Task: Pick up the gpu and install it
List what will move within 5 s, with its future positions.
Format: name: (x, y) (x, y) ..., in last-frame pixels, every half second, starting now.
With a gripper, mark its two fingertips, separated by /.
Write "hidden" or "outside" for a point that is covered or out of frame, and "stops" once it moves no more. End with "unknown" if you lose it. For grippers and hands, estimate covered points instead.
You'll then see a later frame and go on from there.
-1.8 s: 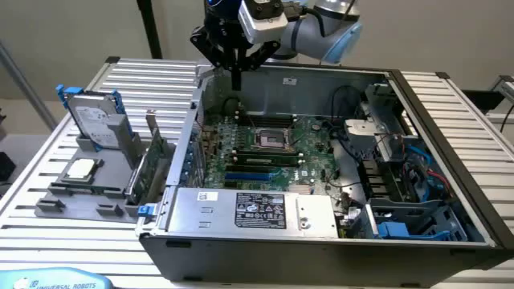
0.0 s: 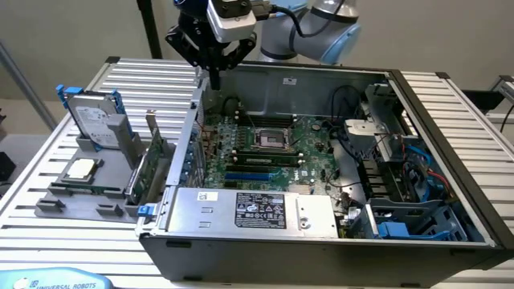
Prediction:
gripper: (217, 88)/(217, 88) (204, 88)/(203, 88) (190, 89)/(189, 89) (176, 92)/(176, 92) (163, 95)/(162, 95) (149, 99)/(149, 99) (139, 103)/(139, 103) (132, 109)/(131, 109) (126, 114)/(126, 114) stops

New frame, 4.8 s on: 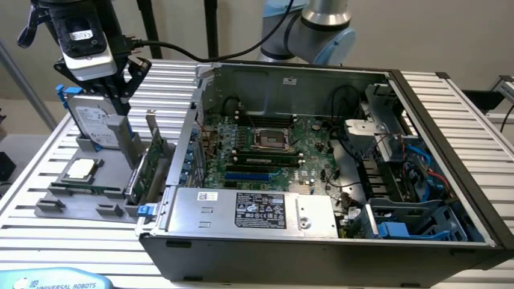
gripper: (126, 114)/(126, 114) (126, 114)/(125, 114) (132, 114)/(119, 113) (138, 114)/(114, 113) (139, 118)/(112, 117) (139, 123)/(113, 121) (141, 127)/(115, 125) (142, 131)/(117, 129) (143, 135)/(118, 133) (145, 139)/(120, 138) (146, 144)/(121, 142)

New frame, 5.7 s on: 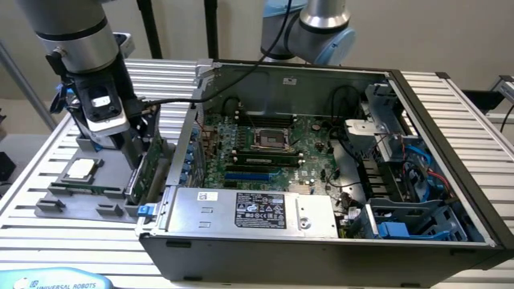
gripper: (147, 150)/(123, 148) (148, 154)/(124, 152) (149, 158)/(126, 156) (151, 161)/(128, 160) (153, 164)/(130, 163) (154, 167)/(131, 165) (154, 167)/(132, 165) (154, 167)/(132, 165) (152, 167)/(135, 166) stops

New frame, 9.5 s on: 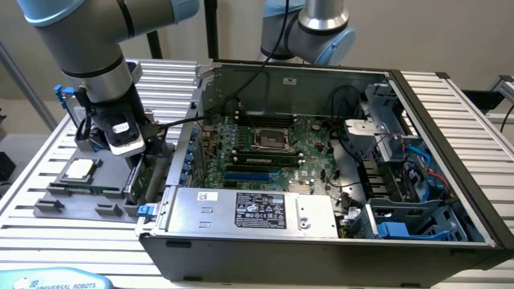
green graphics card: (142, 166) (141, 164) (139, 162) (137, 159) (134, 152) (135, 144) (136, 136) (140, 127) (144, 118) (148, 109) (157, 100)
gripper: (149, 165)/(140, 165) (149, 163)/(139, 163) (147, 160)/(138, 160) (145, 153)/(135, 153) (142, 145)/(132, 145) (141, 136)/(131, 136) (145, 129)/(134, 128) (149, 119)/(138, 119) (152, 108)/(141, 108) (157, 97)/(145, 96) (165, 84)/(153, 84)

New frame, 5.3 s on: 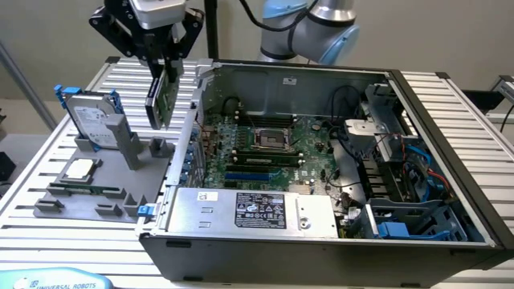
green graphics card: (163, 94) (178, 95) (193, 96) (209, 97) (226, 103) (241, 108) (254, 111) (264, 113) (274, 115) (284, 117) (292, 119)
gripper: (174, 80)/(162, 80) (189, 79)/(177, 79) (205, 80)/(193, 80) (220, 84)/(208, 84) (236, 89)/(224, 89) (250, 94)/(239, 94) (265, 99)/(253, 99) (279, 103)/(267, 103) (289, 105)/(278, 105) (294, 107)/(284, 106) (295, 107)/(284, 107)

